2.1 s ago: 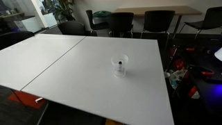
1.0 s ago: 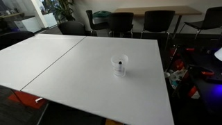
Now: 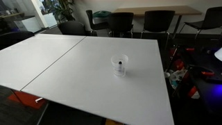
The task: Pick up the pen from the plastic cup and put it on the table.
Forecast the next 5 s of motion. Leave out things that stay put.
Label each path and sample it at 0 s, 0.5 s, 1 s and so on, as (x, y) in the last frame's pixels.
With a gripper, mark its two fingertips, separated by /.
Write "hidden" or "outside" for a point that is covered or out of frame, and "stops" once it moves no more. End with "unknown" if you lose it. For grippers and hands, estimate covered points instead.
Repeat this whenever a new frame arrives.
gripper: outside outside outside (109, 3)/outside (106, 16)/(122, 13) (108, 31)/(125, 28) (109, 41)/(125, 37) (109, 43)/(126, 38) (110, 45)/(126, 40) (110, 52)/(125, 48) (113, 56)/(123, 52)

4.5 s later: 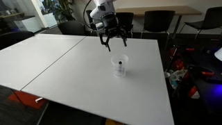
black and grey marker pen: (120, 68) (120, 68) (120, 68) (120, 68) (120, 68) (121, 68) (121, 66) (121, 63) (123, 55) (119, 45) (113, 35)
gripper: (110, 52)/(125, 47) (113, 55)/(124, 52) (115, 58)/(125, 55) (116, 62)/(124, 60) (116, 66)/(124, 63) (120, 67)/(123, 66) (119, 66)/(122, 65) (120, 61)/(123, 60) (124, 52)/(127, 51) (122, 41)/(126, 41) (114, 29)/(118, 30)

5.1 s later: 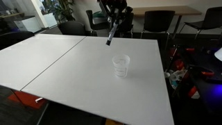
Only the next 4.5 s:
black and grey marker pen: (112, 34) (108, 36) (106, 38) (107, 43) (105, 42) (104, 45) (104, 48) (104, 53) stops
gripper: (112, 29)/(116, 30) (103, 28)/(106, 29) (103, 38)/(106, 38) (103, 42)/(105, 43) (101, 41)/(102, 42) (100, 43)/(101, 44) (100, 47)/(100, 48) (98, 48)/(99, 51) (100, 45)/(101, 49) (107, 42)/(109, 47)

